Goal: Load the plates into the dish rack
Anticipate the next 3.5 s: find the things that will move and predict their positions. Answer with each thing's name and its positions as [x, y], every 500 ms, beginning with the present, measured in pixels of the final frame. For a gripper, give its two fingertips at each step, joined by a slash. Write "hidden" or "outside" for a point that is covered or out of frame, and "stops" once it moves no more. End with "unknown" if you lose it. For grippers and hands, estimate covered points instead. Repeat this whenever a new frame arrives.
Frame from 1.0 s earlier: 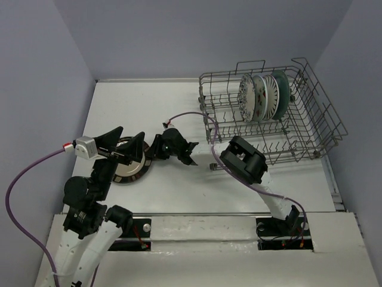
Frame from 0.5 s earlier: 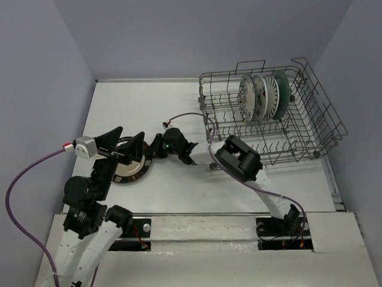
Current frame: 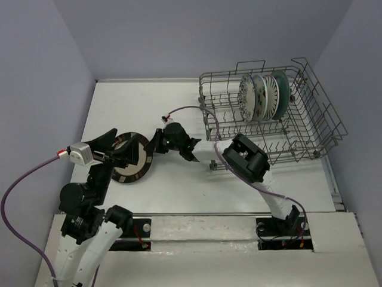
cream plate with dark striped rim: [130, 157] [196, 75] [235, 67] [233, 82] [230, 93] [229, 99] stops
robot's left gripper: [116, 128]/[138, 132] [117, 128]/[138, 134] [117, 128]/[139, 133] [119, 127]/[140, 132] [119, 127]/[140, 132] [120, 126]/[142, 131] [116, 126]/[138, 128] [123, 123]/[144, 125]
robot's right gripper: [146, 146]/[146, 146] [214, 74]/[214, 74] [253, 64]/[254, 64] [251, 74]/[251, 74] [238, 81]/[238, 81] [228, 82]/[236, 80] [232, 77]/[255, 77] [292, 97]/[312, 97]

